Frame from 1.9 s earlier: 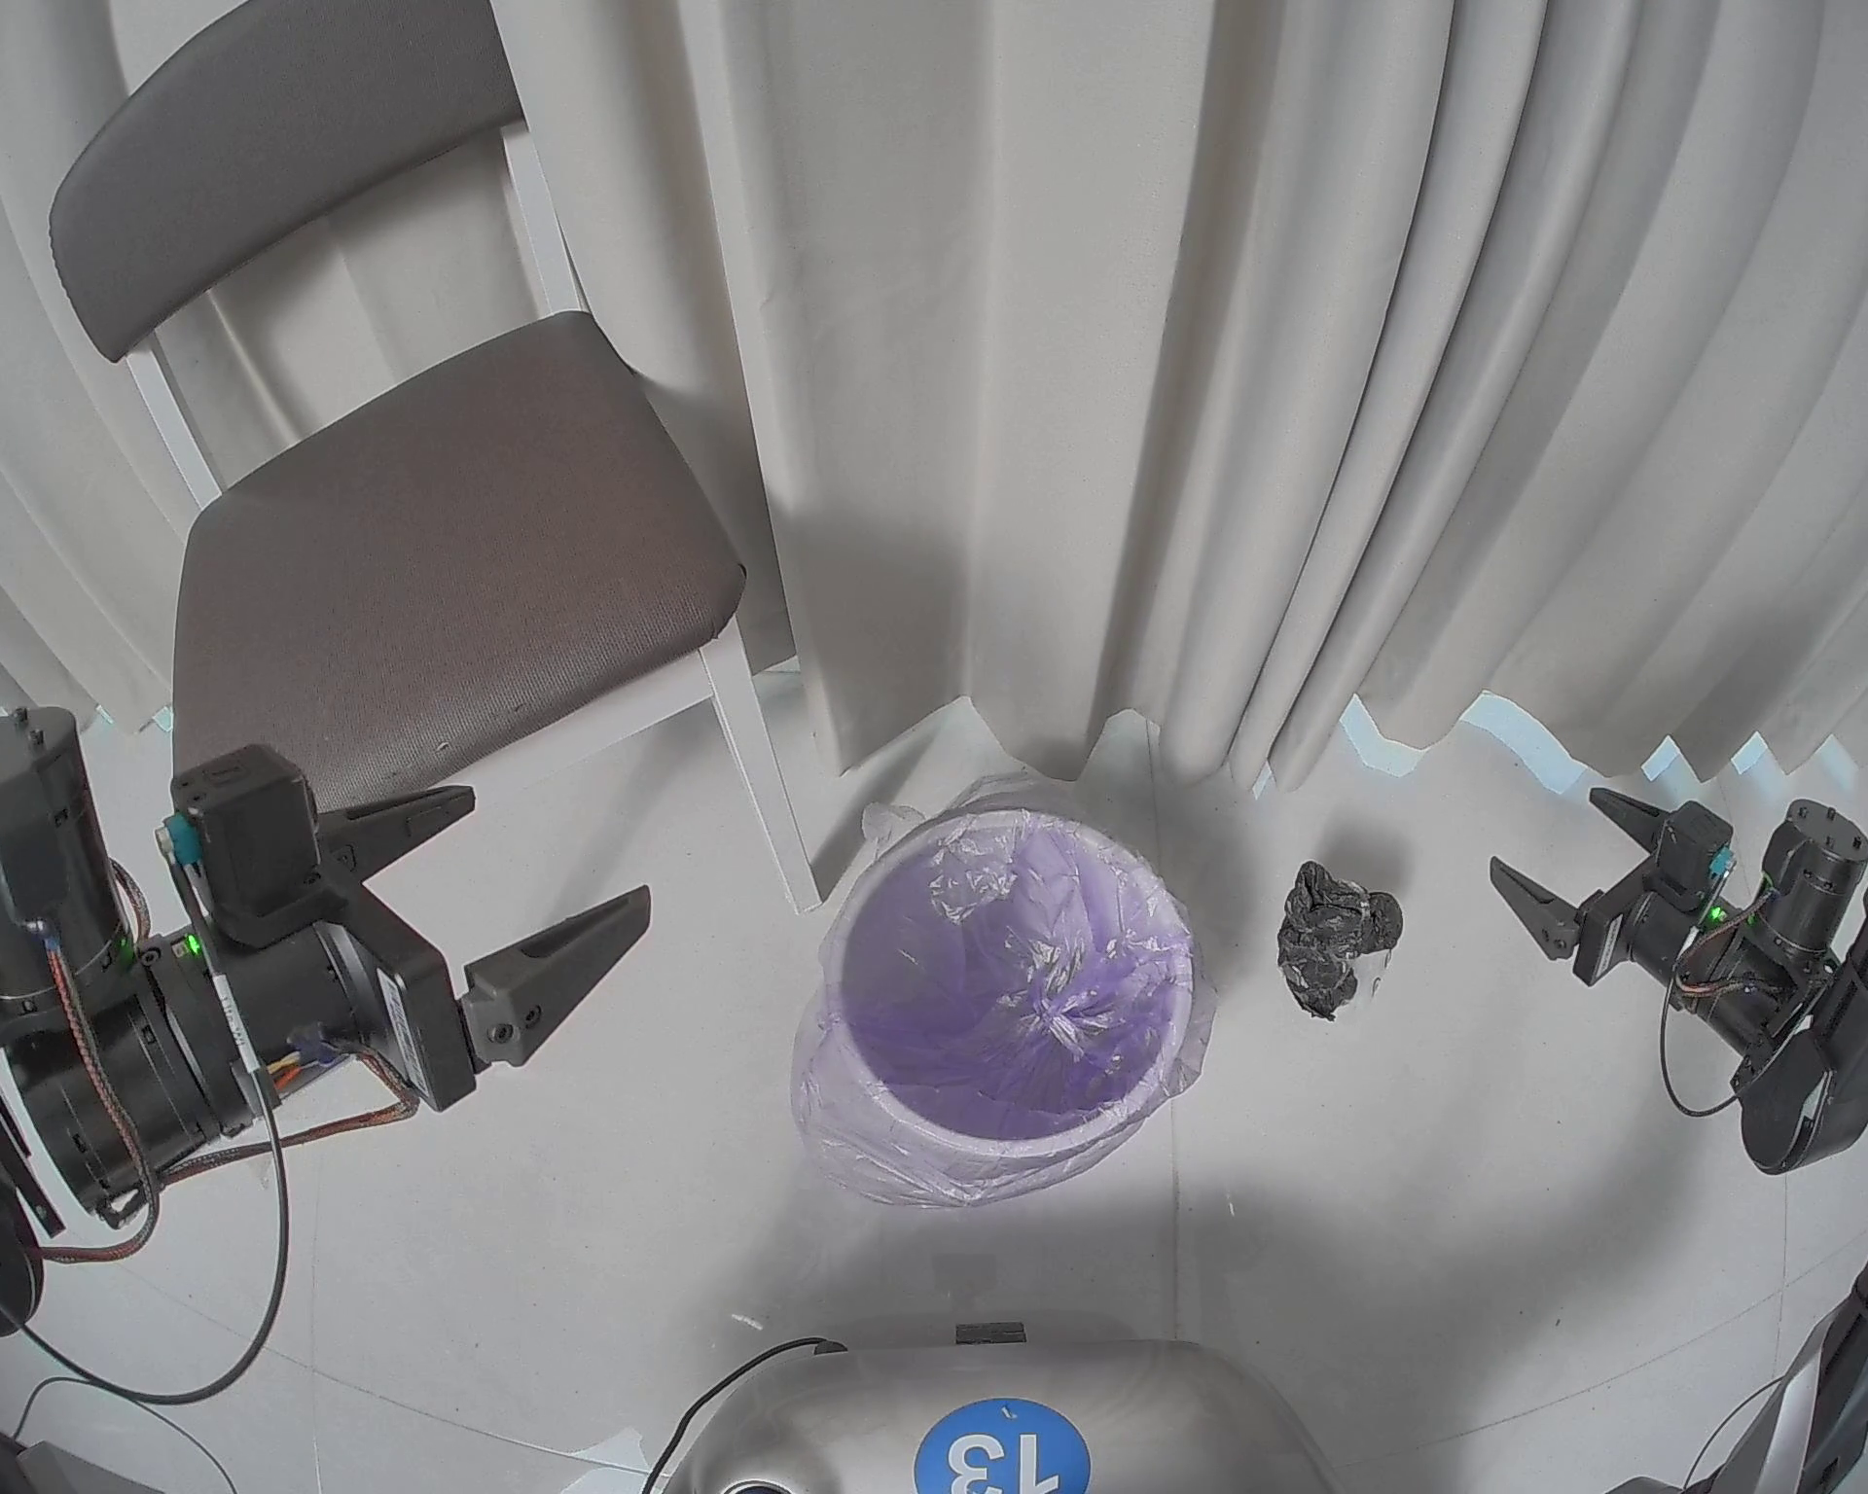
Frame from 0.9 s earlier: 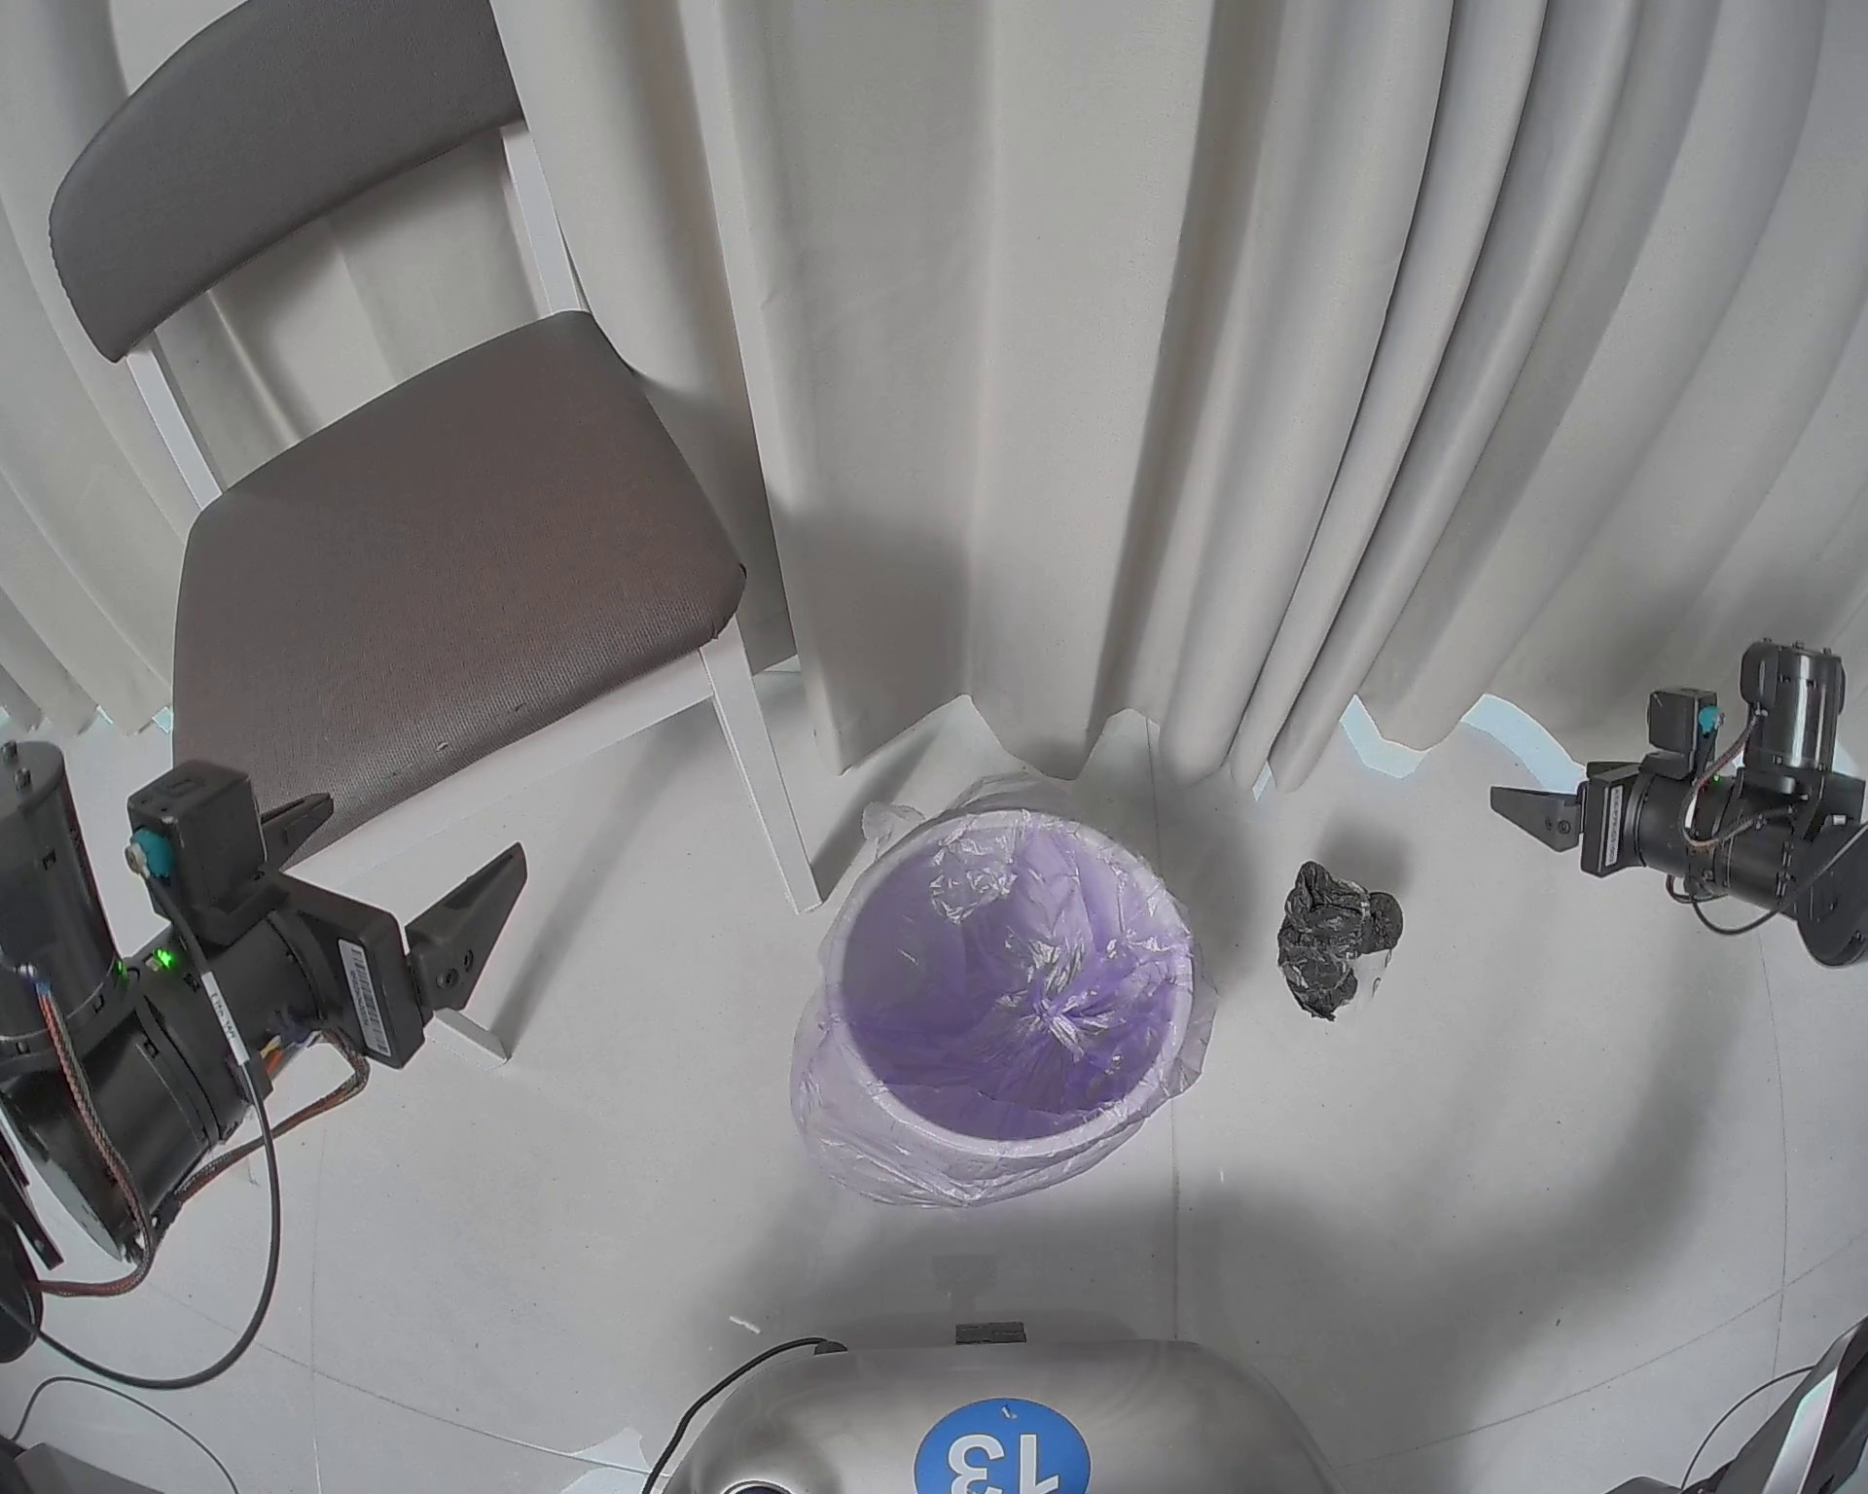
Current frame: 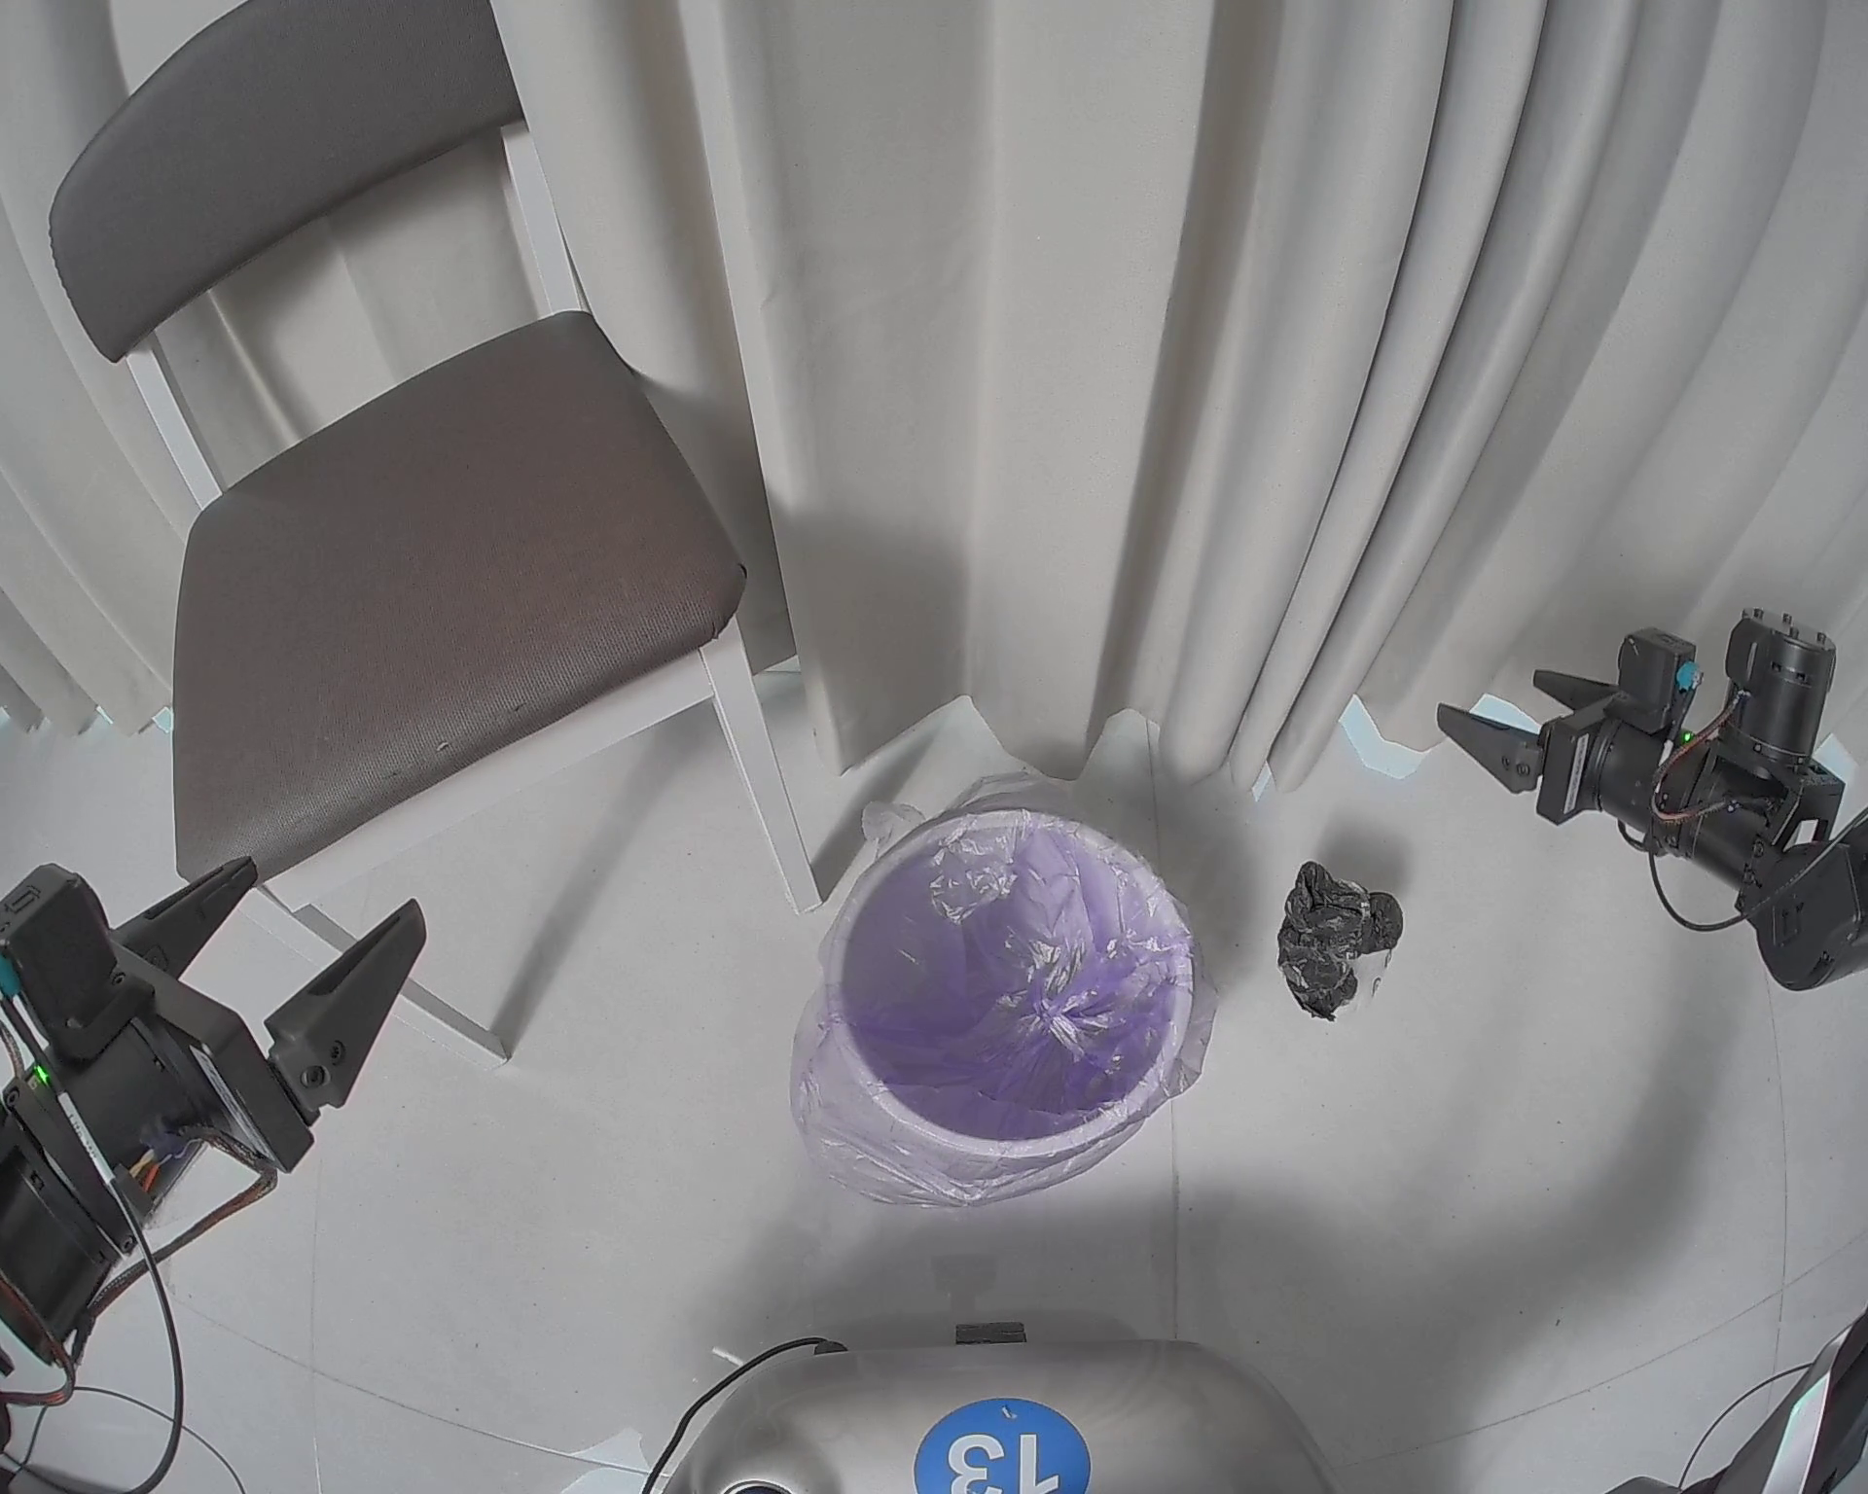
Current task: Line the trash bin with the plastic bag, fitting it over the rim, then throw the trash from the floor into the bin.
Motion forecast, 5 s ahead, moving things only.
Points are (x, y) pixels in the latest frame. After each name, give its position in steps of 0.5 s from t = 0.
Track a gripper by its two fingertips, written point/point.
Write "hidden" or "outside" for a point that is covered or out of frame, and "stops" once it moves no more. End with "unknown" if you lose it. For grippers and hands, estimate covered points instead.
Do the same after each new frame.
robot's left gripper: (259, 880)/(421, 937) (267, 887)/(428, 950) (288, 901)/(451, 969) (298, 910)/(461, 981) (298, 913)/(462, 985) (301, 926)/(466, 1006) (303, 934)/(469, 1018) (304, 935)/(469, 1020) (308, 943)/(474, 1029) (310, 948)/(476, 1037) (325, 957)/(491, 1055)
robot's right gripper: (1443, 726)/(1533, 696) (1423, 854)/(1508, 812) (1324, 893)/(1400, 886) (1282, 897)/(1360, 884) (1275, 921)/(1354, 909) (1280, 898)/(1360, 880) (1279, 908)/(1360, 890) (1283, 881)/(1365, 855) (1284, 898)/(1357, 876) (1320, 891)/(1324, 890) (1325, 878)/(1330, 877)

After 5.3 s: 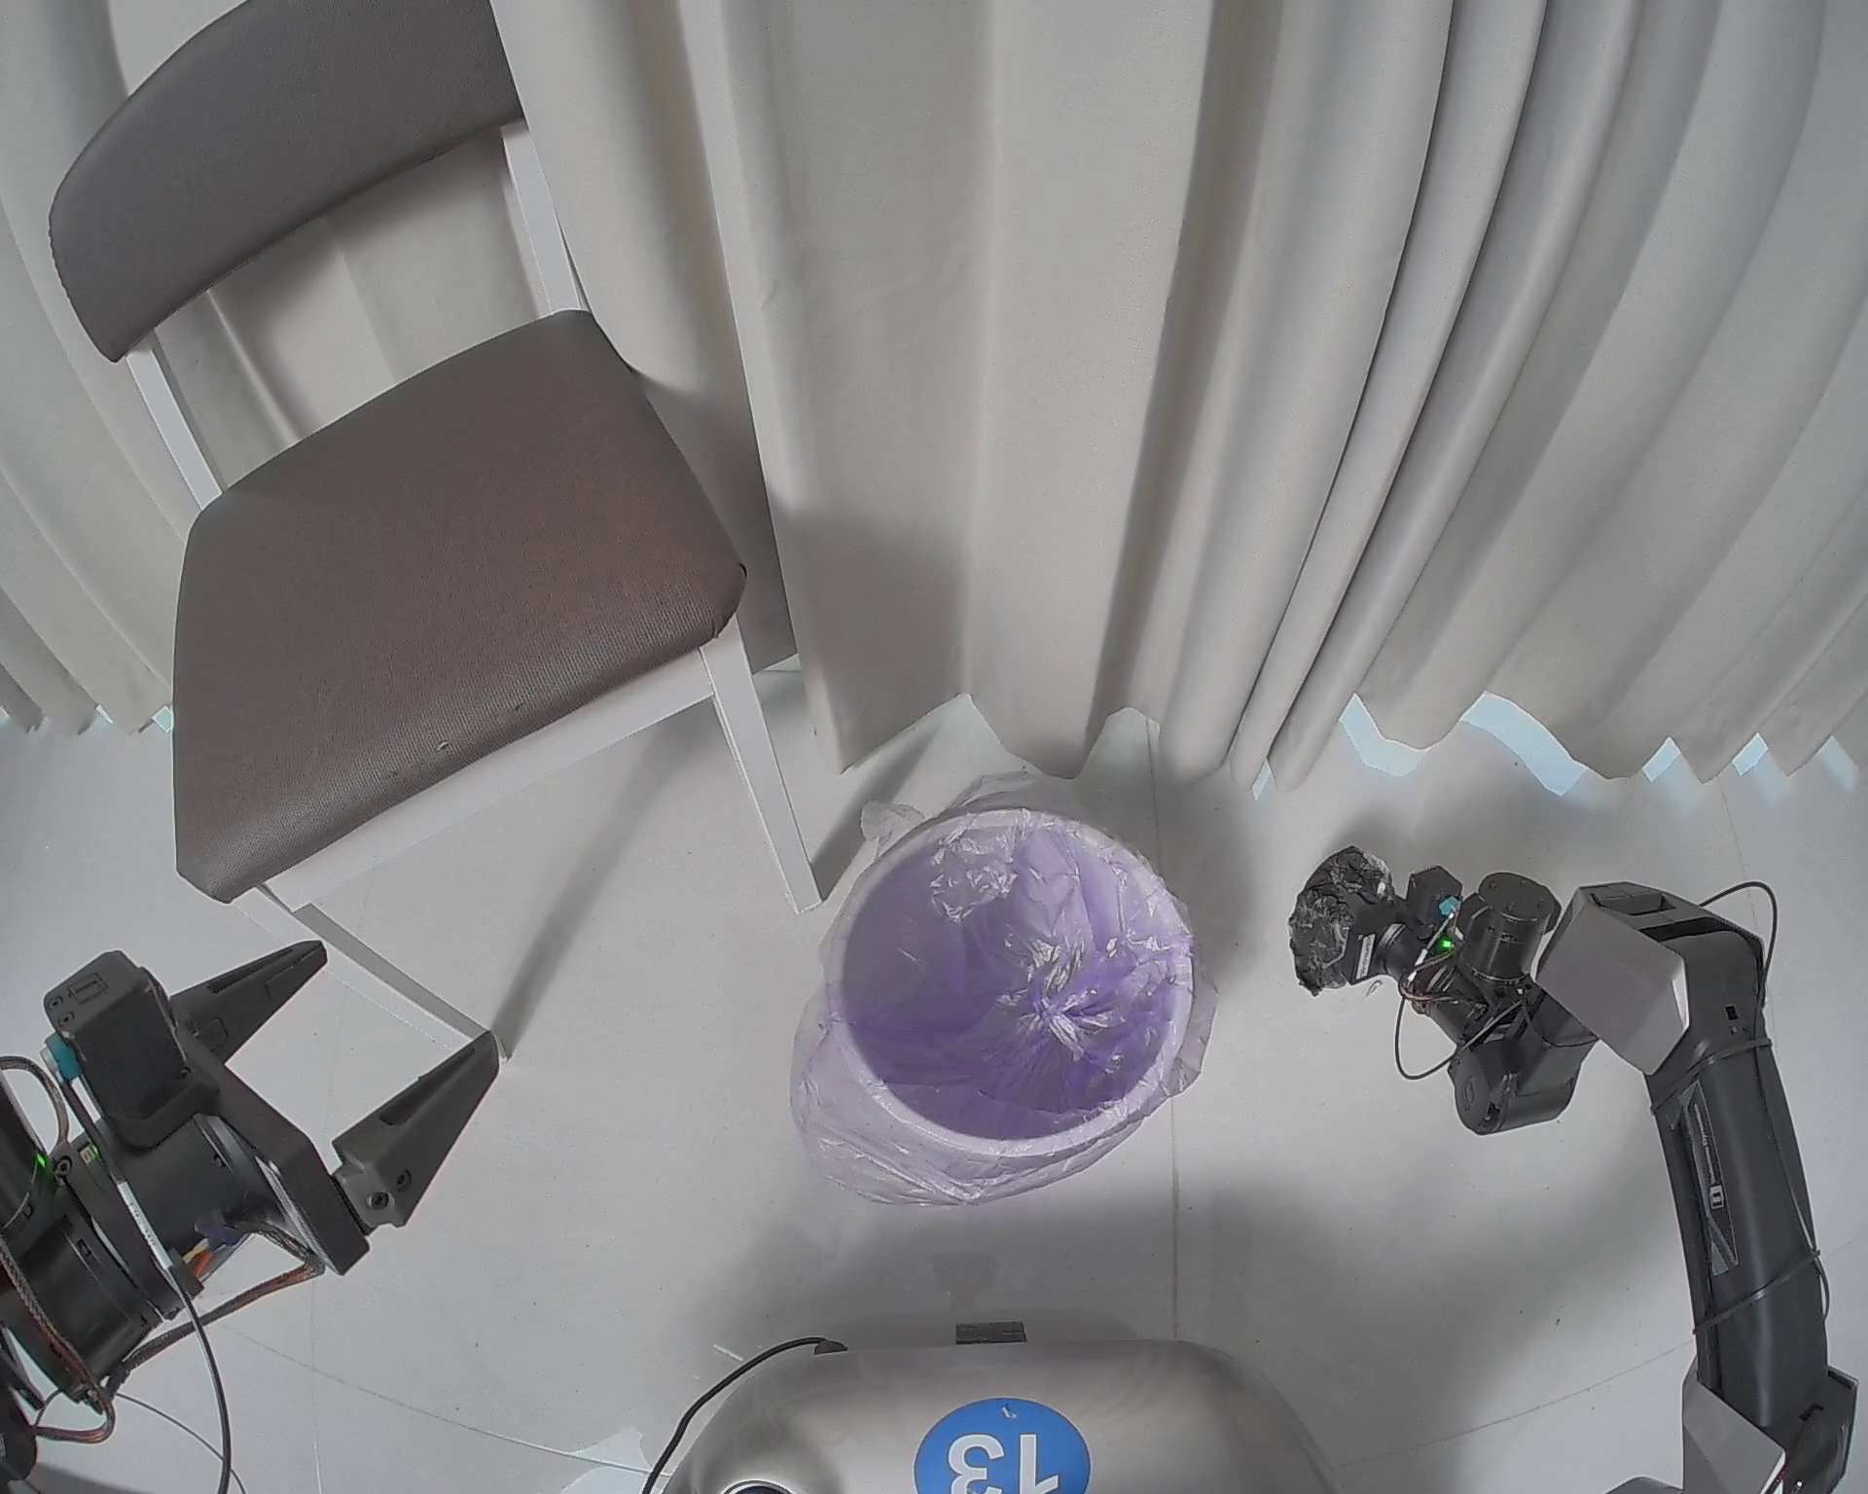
crumpled black trash: (1343, 916) (1374, 792) (1305, 694) (1157, 680) (1041, 748) (1024, 859) (1007, 970) (1008, 988) (1014, 983) (1015, 975) (1014, 966)
robot's left gripper: (329, 966)/(494, 1066) (339, 975)/(505, 1074) (386, 1013)/(555, 1124) (369, 975)/(540, 1082) (341, 949)/(511, 1052) (305, 923)/(472, 1019) (286, 906)/(452, 1001) (272, 891)/(437, 982) stops
robot's right gripper: (1340, 879)/(1344, 878) (1366, 750)/(1371, 749) (1331, 603)/(1336, 601) (1133, 539)/(1140, 537) (975, 749)/(982, 745) (953, 887)/(959, 884) (978, 937)/(984, 934) (942, 906)/(947, 904) (974, 921)/(979, 920) (995, 933)/(1000, 931) (974, 955)/(979, 953)

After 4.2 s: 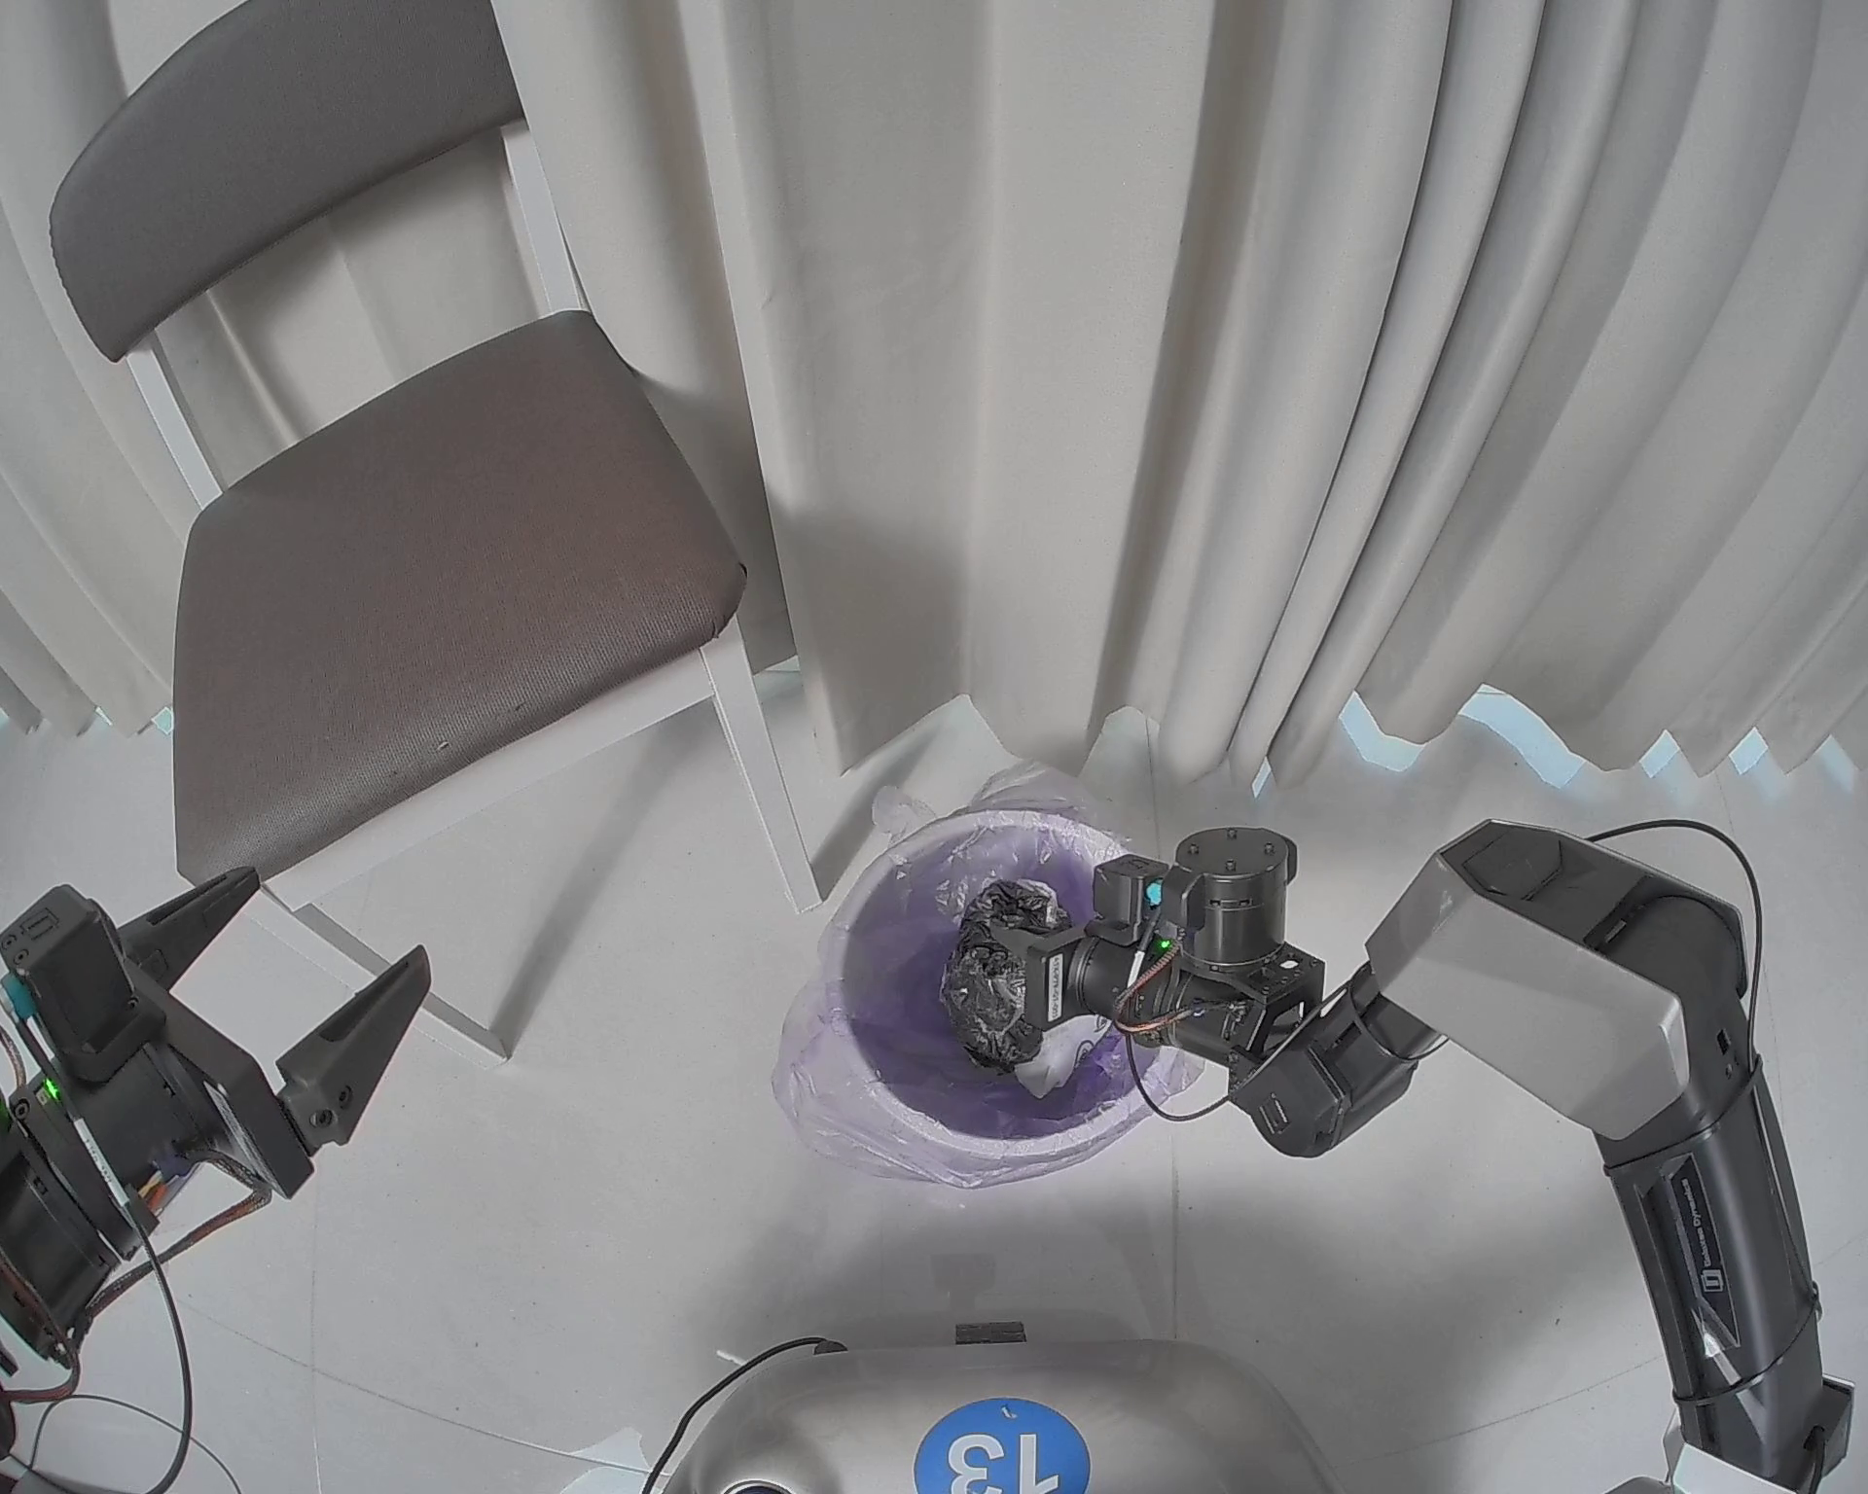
crumpled black trash: (1016, 980) (1015, 971) (1013, 962) (1011, 945) (1007, 916) (1004, 922) (966, 1021) stops
robot's left gripper: (262, 890)/(426, 979) (262, 890)/(426, 979) (265, 893)/(429, 982) (252, 881)/(415, 971) (239, 872)/(401, 973) (230, 867)/(392, 973) (231, 871)/(393, 979) (302, 938)/(462, 1069) (535, 1047)/(687, 1108) (678, 1092)/(792, 1084) (702, 1136)/(797, 1101)
robot's right gripper: (998, 923)/(1004, 921) (983, 945)/(988, 943) (975, 941)/(980, 939) (1010, 867)/(1016, 864) (983, 857)/(990, 853) (976, 865)/(986, 858) (926, 904)/(1047, 829) (1062, 956)/(1176, 864) (1213, 949)/(1335, 859) (1252, 911)/(1385, 844) (1234, 969)/(1365, 904)

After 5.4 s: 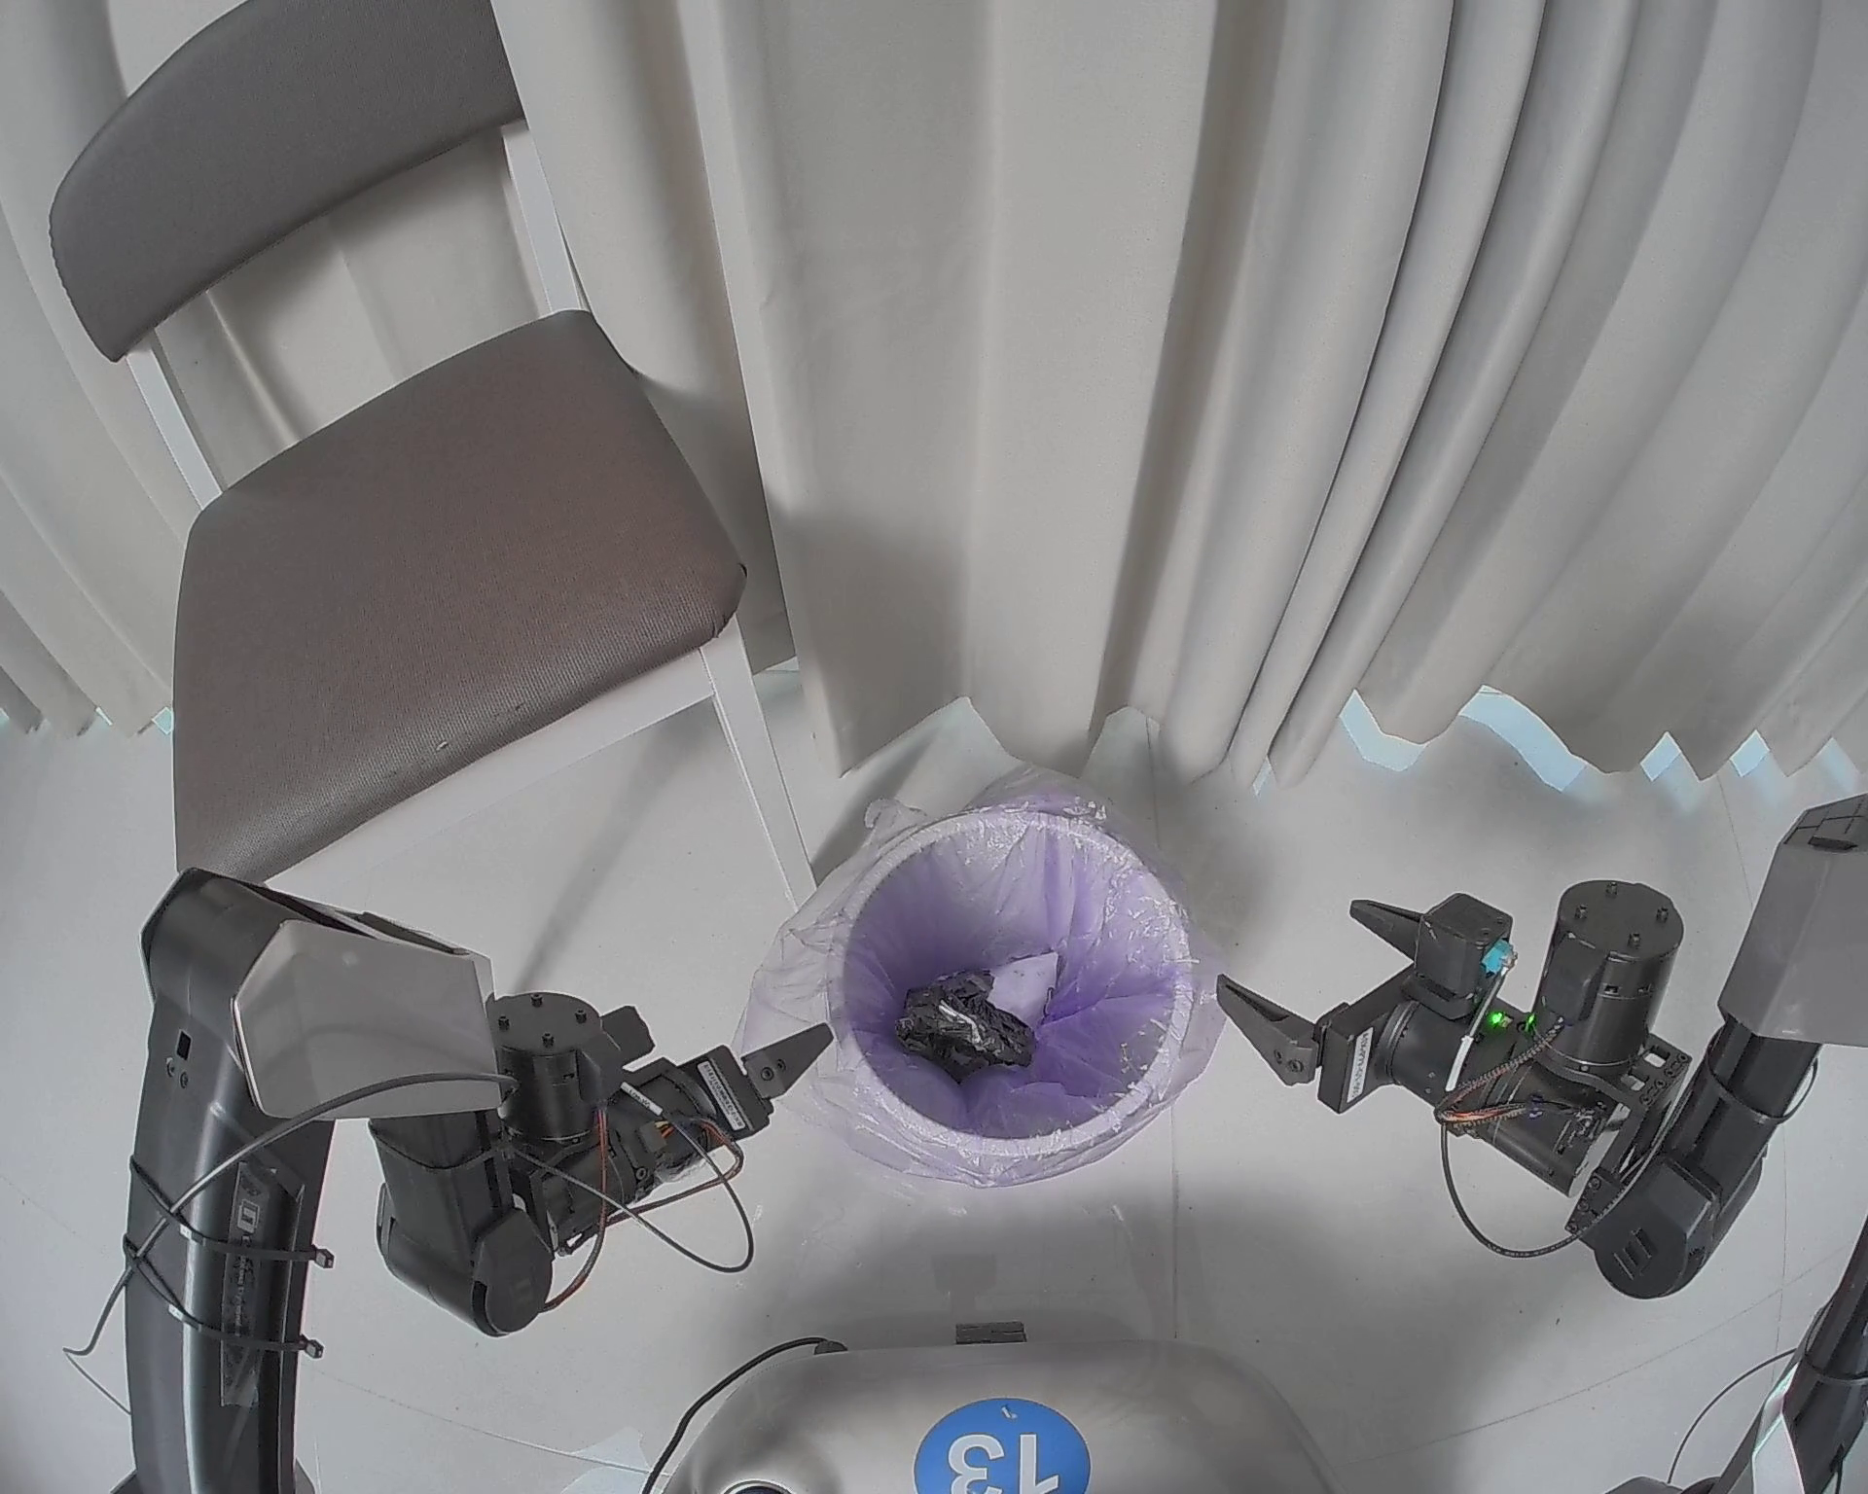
robot's left gripper: (740, 1076)/(831, 1040) (761, 1045)/(846, 1007) (786, 1026)/(790, 1024) (801, 1042)/(806, 1041) (811, 1014)/(816, 1014) (773, 1036)/(854, 1030) (721, 1037)/(824, 1034) (687, 1042)/(791, 1038) (685, 1044)/(790, 1042) (716, 1009)/(821, 1006) (745, 996)/(848, 1004)
robot's right gripper: (1224, 983)/(1352, 914) (1221, 995)/(1348, 925) (1218, 1020)/(1343, 944) (1213, 1041)/(1334, 965) (1225, 1041)/(1341, 975) (1260, 1026)/(1370, 969) (1237, 1022)/(1334, 958) (1186, 983)/(1274, 925) (1155, 985)/(1239, 930) (1239, 992)/(1324, 933) (1277, 972)/(1365, 905)

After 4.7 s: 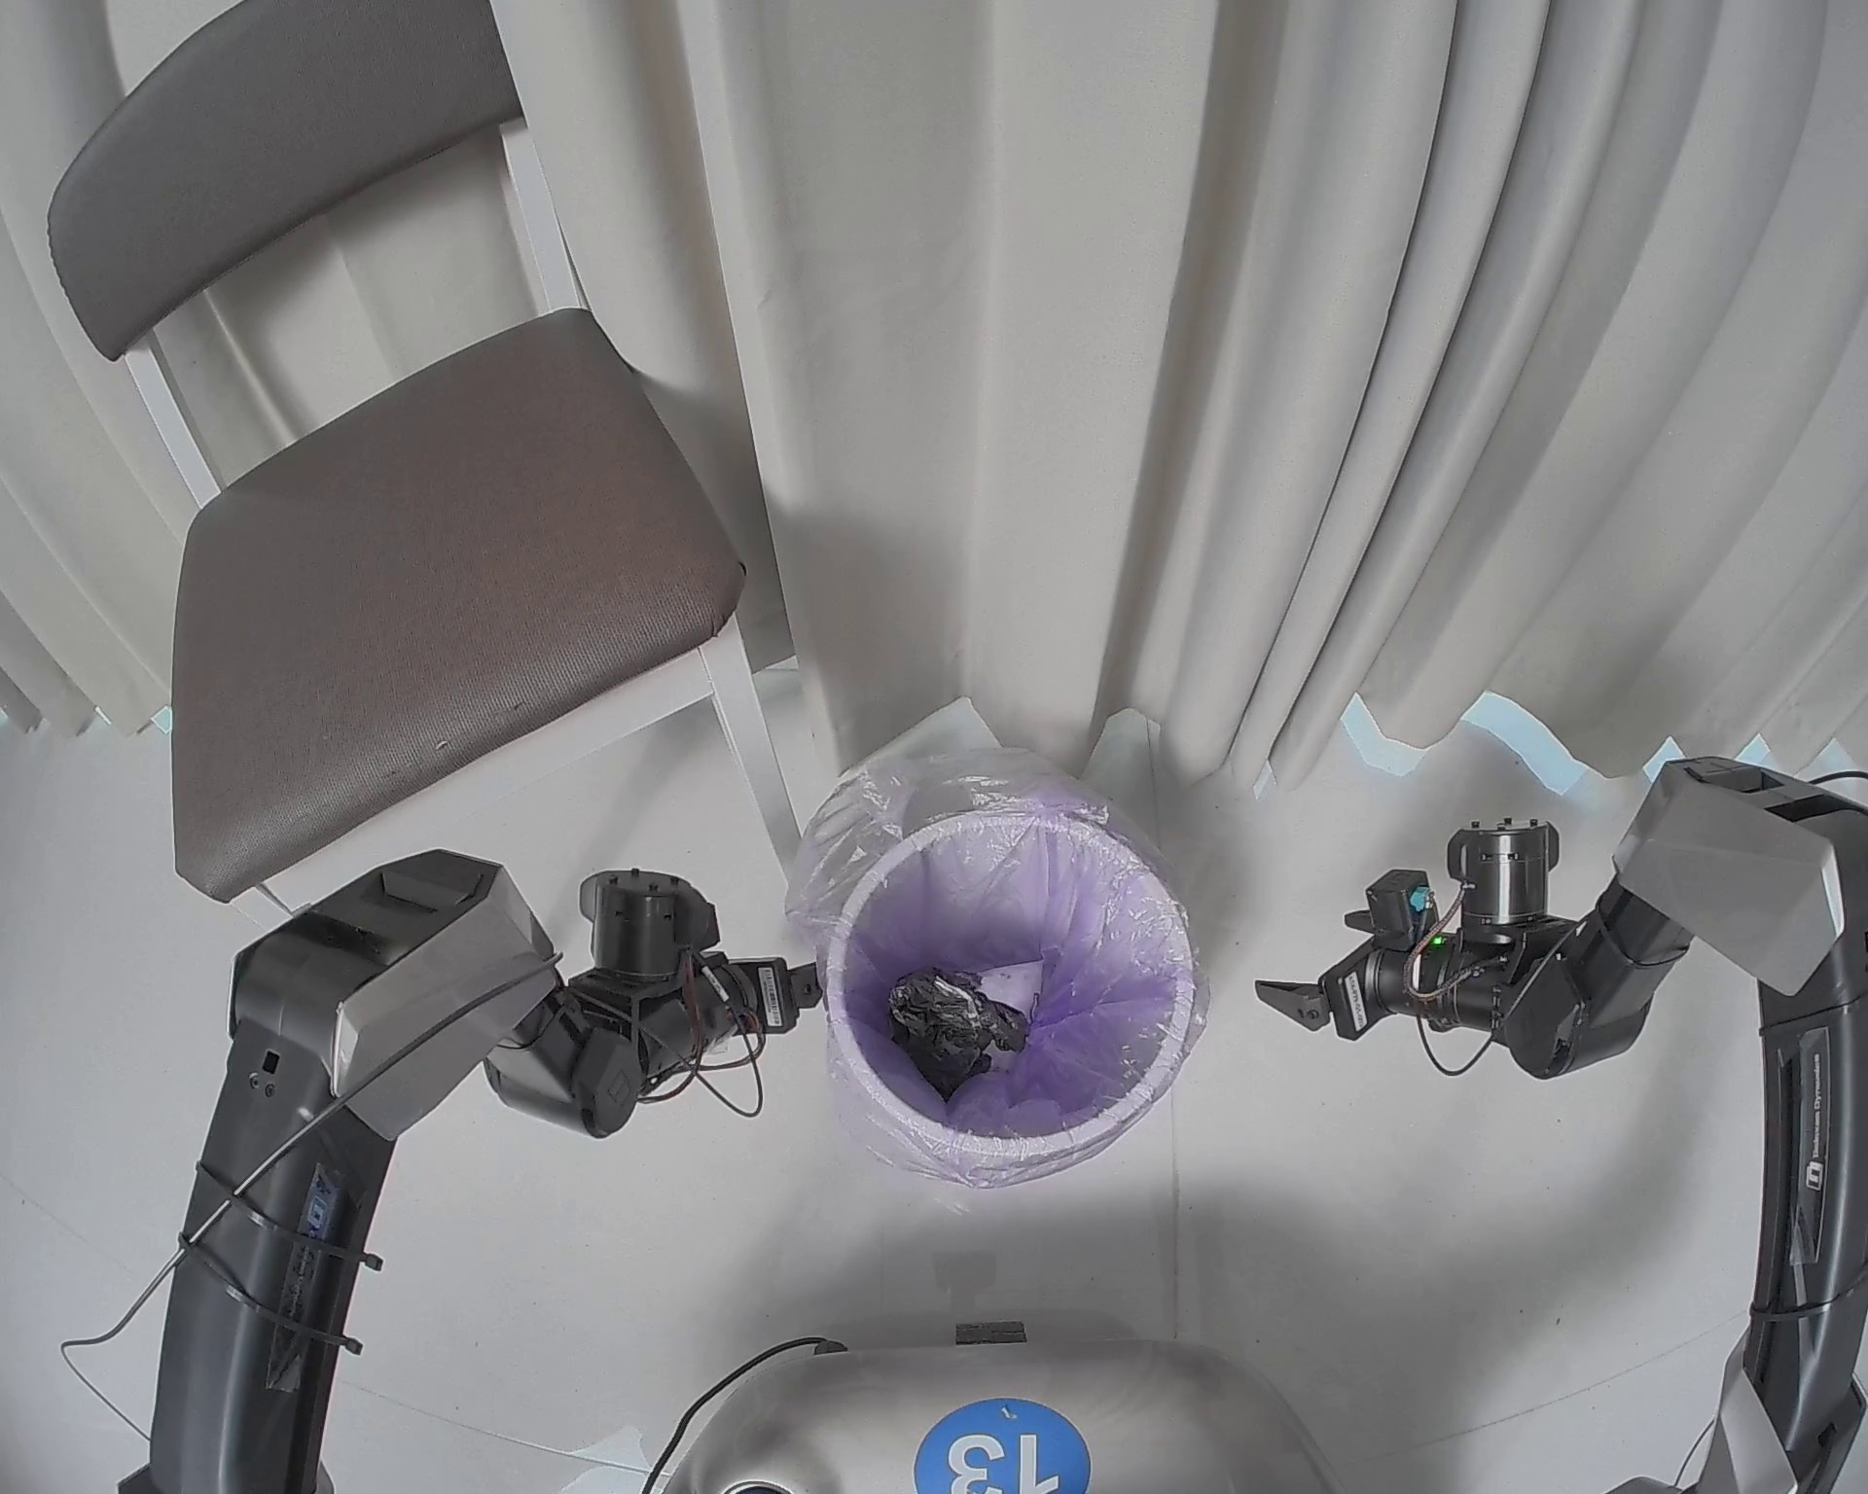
robot's left gripper: (732, 975)/(837, 976) (726, 1000)/(829, 1017) (633, 967)/(743, 986) (679, 839)/(798, 843) (725, 880)/(838, 885) (753, 928)/(862, 934) (654, 916)/(767, 917) (625, 920)/(755, 944) (599, 746)/(743, 797) (264, 398)/(387, 372) (89, 273)/(203, 222)
robot's right gripper: (1265, 980)/(1352, 918) (1276, 969)/(1364, 901) (1293, 957)/(1382, 886) (1311, 936)/(1404, 863) (1327, 932)/(1418, 862) (1326, 938)/(1416, 871) (1328, 949)/(1419, 882) (1362, 943)/(1457, 870) (1462, 777)/(1562, 723) (1559, 489)/(1659, 479) (1623, 215)/(1717, 264)

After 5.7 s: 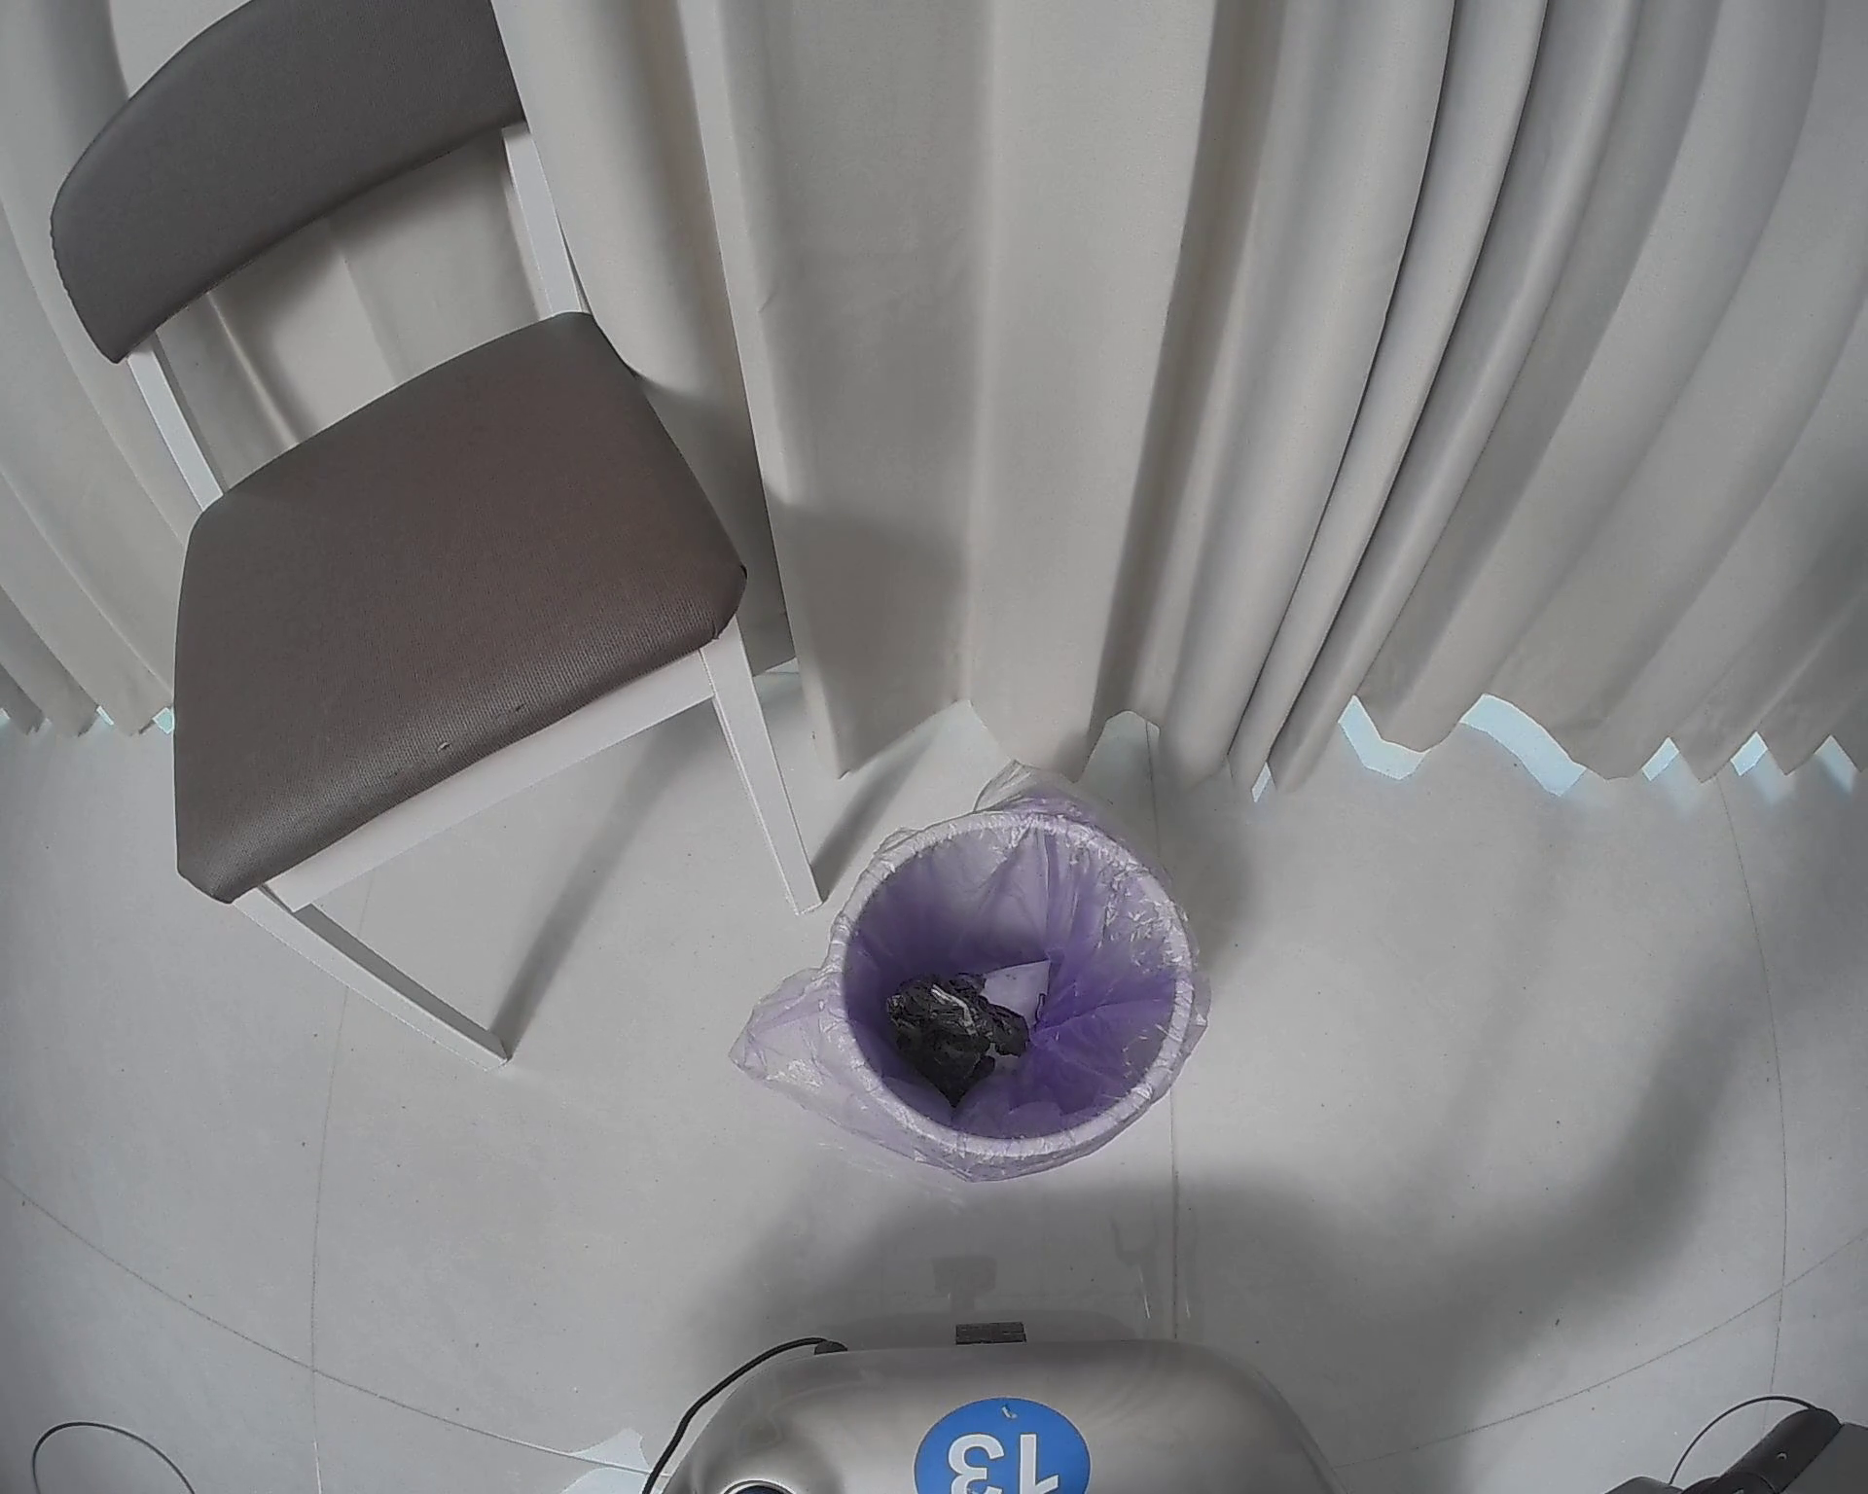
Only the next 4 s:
robot's left gripper: outside outside outside outside (6, 1205)/(120, 1304) (106, 1260)/(233, 1327) stops
robot's right gripper: outside outside outside outside outside (1742, 1301)/(1849, 1165) (1722, 1317)/(1836, 1178) (1749, 1266)/(1851, 1185) (1752, 1262)/(1854, 1185)

